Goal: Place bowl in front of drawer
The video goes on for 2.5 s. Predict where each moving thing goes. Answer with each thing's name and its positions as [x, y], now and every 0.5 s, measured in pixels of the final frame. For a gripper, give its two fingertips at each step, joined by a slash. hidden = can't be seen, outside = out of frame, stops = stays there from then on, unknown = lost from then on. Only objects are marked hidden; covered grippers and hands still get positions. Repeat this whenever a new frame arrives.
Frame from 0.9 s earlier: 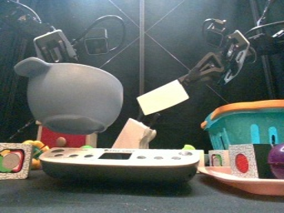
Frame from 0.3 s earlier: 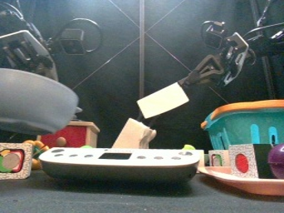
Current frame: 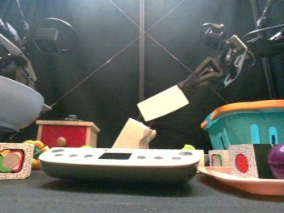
gray-blue bowl: [12, 105] [7, 125] [11, 147] [19, 149] [21, 150] [21, 150]
toy cleaver with cream blade: [166, 101] [162, 106] stops
red toy tomato: hidden hidden [15, 137] [34, 140] stops
yellow toy bell pepper: [35, 154] [35, 154] [45, 154] [60, 155] [63, 155] [63, 155]
left gripper: [21, 104]/[26, 102] [8, 125]/[13, 123] [14, 142]/[19, 141] [29, 144]/[34, 143] [35, 143]/[42, 142] [42, 141]/[48, 139]
right gripper: [183, 88]/[182, 84] [179, 92]/[178, 88] stops

